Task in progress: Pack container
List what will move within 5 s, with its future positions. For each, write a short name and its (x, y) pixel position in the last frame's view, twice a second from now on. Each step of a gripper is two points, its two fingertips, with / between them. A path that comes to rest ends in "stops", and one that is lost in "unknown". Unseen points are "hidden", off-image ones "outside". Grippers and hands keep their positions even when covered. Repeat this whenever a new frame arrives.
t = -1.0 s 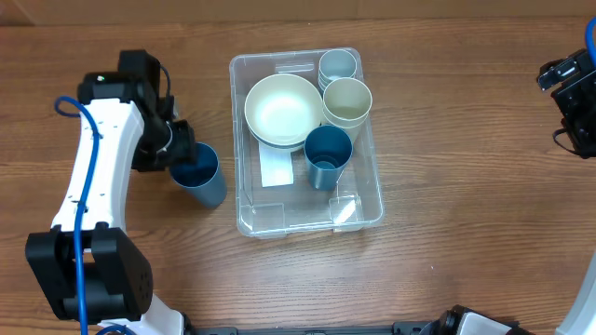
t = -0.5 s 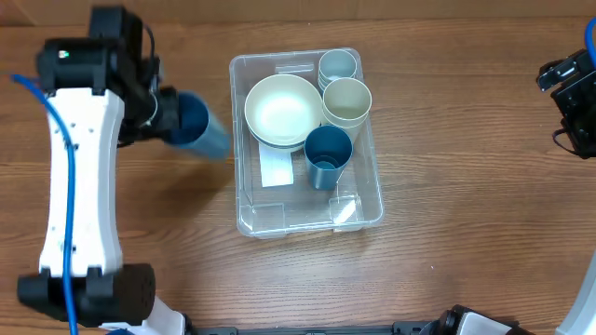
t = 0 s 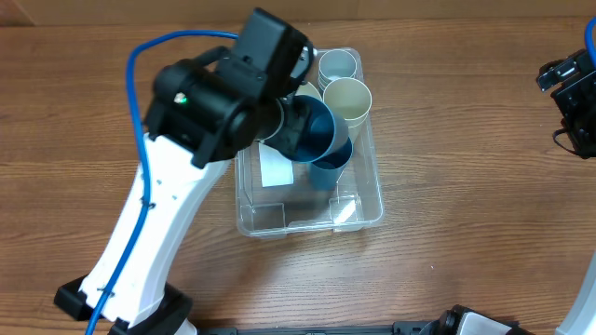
blue cup: (315, 129) (329, 152) stops
left gripper: (294, 136)/(279, 132) (316, 141)/(304, 136) (261, 110)/(206, 103) (263, 77)/(160, 64) (184, 61)/(37, 61) (172, 141)/(45, 156) (212, 204)/(132, 214) (211, 209)/(135, 220) (210, 213)/(138, 225) stops

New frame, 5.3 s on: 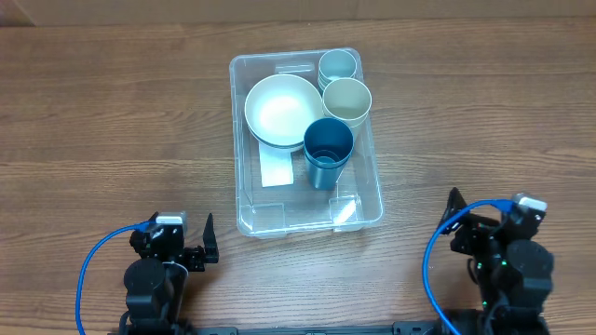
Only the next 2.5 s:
right gripper: (454, 188)/(521, 203) (439, 197)/(496, 211) (435, 201)/(489, 214) stops

